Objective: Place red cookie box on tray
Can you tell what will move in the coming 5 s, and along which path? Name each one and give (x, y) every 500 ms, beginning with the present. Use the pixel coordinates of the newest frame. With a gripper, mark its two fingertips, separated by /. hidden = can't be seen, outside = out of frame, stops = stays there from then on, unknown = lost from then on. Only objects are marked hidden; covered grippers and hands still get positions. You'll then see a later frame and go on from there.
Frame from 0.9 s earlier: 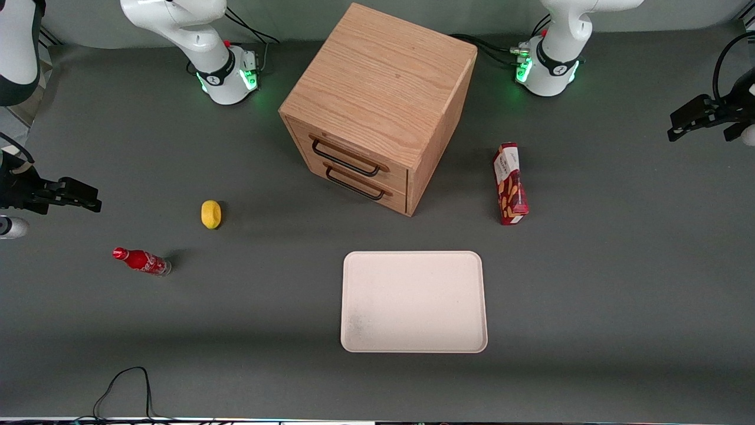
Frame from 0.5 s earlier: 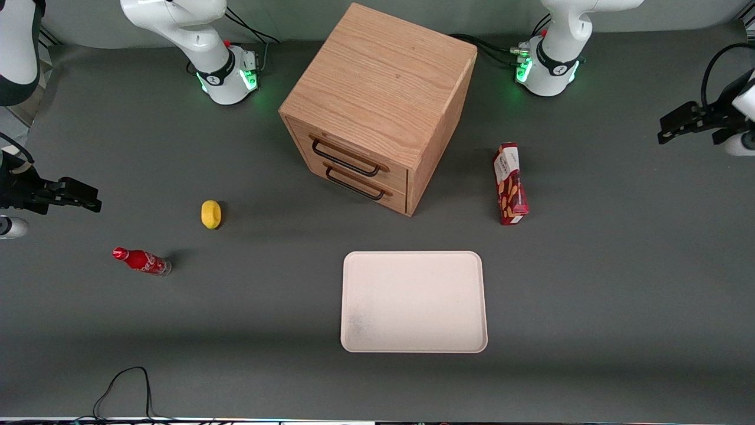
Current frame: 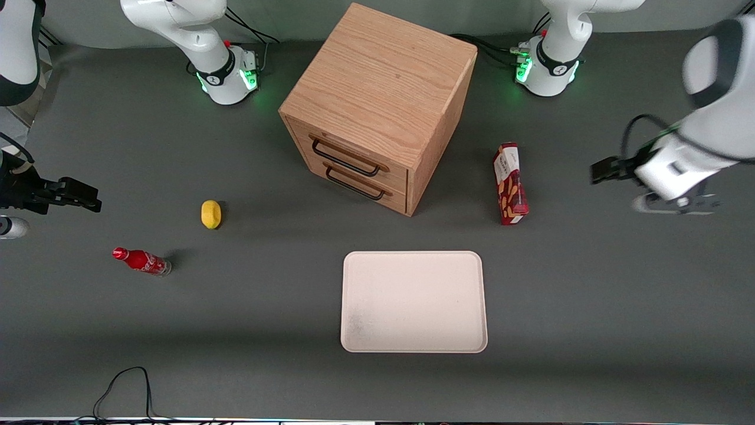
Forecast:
red cookie box: (511, 183) (511, 183) (511, 183) (518, 186) (528, 190) (539, 195) (511, 238) (482, 282) (471, 294) stops
gripper: (594, 180)/(637, 181) (520, 194)/(555, 193) (497, 180)/(528, 180) (505, 179)/(515, 179) (512, 184)/(513, 184) (536, 190)/(538, 190) (524, 241)/(526, 241) (479, 283)/(480, 283) (468, 292)/(469, 292) (462, 296)/(481, 296) (508, 269)/(549, 263)

